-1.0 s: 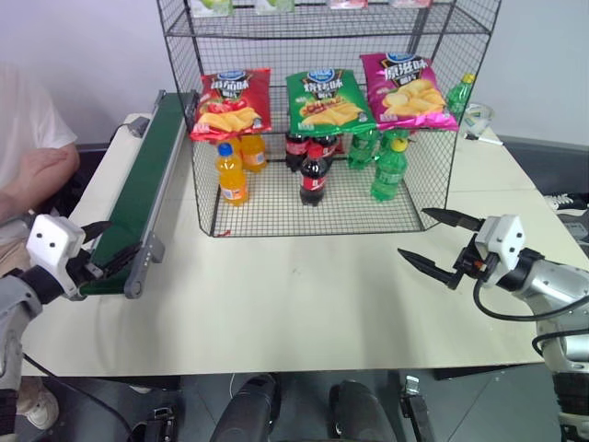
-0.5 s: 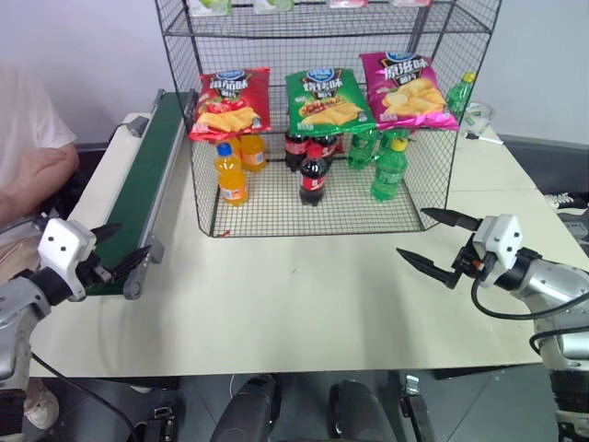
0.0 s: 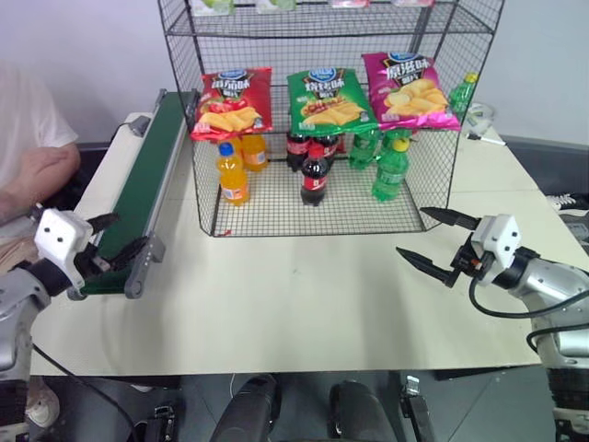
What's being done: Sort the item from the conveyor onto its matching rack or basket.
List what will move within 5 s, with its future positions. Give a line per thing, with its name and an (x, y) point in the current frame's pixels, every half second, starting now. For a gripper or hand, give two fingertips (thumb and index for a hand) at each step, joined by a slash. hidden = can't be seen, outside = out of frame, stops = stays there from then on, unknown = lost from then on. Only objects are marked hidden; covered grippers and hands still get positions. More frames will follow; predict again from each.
red chip bag: (232, 103) (232, 103) (232, 103) (230, 103) (113, 108) (135, 103) (164, 106) (156, 120) (147, 134) (145, 148) (135, 169)
left gripper: (120, 215)/(149, 237) (118, 213)/(149, 233) (121, 215)/(151, 235) (123, 217)/(152, 237) (129, 222)/(156, 241) (126, 222)/(154, 242) (120, 226)/(148, 246) (101, 239)/(131, 263) (74, 243)/(110, 270) (43, 304)/(70, 330) (43, 295)/(69, 319)
right gripper: (420, 208)/(396, 247) (419, 208)/(395, 246) (418, 208)/(395, 247) (416, 206)/(392, 245) (415, 207)/(391, 246) (414, 206)/(390, 245) (411, 207)/(387, 246) (398, 211)/(376, 249) (371, 219)/(356, 257) (344, 235)/(338, 275) (335, 240)/(330, 283)
person's hand: (57, 148)/(67, 154) (26, 138)/(37, 147) (41, 122)/(63, 140) (213, 117)/(219, 142) (65, 53)/(81, 76) (113, 85)/(120, 97) (133, 133)/(135, 142) (16, 199)/(20, 211) (7, 198)/(13, 208) (11, 195)/(17, 205) (10, 195)/(17, 205)

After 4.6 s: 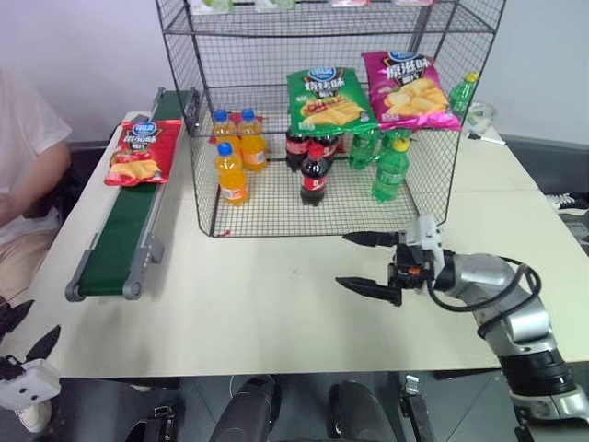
red chip bag: (143, 153) (133, 173) (124, 194) (114, 217) (104, 241) (95, 270) (97, 270) (122, 243) (175, 180) (229, 116) (233, 103)
left gripper: (34, 300)/(61, 325) (45, 294)/(71, 318) (56, 287)/(81, 311) (66, 284)/(90, 306) (67, 280)/(91, 301) (73, 274)/(87, 288) (88, 278)/(93, 285) (118, 253)/(120, 257) (172, 179)/(174, 184) (225, 105)/(228, 111) (237, 102)/(239, 109)
right gripper: (341, 237)/(335, 278) (334, 241)/(329, 285) (326, 245)/(324, 292) (321, 247)/(319, 294) (322, 241)/(318, 288) (323, 239)/(319, 285) (325, 239)/(320, 284) (334, 225)/(324, 269) (356, 193)/(333, 231) (377, 160)/(341, 193) (375, 163)/(339, 195)

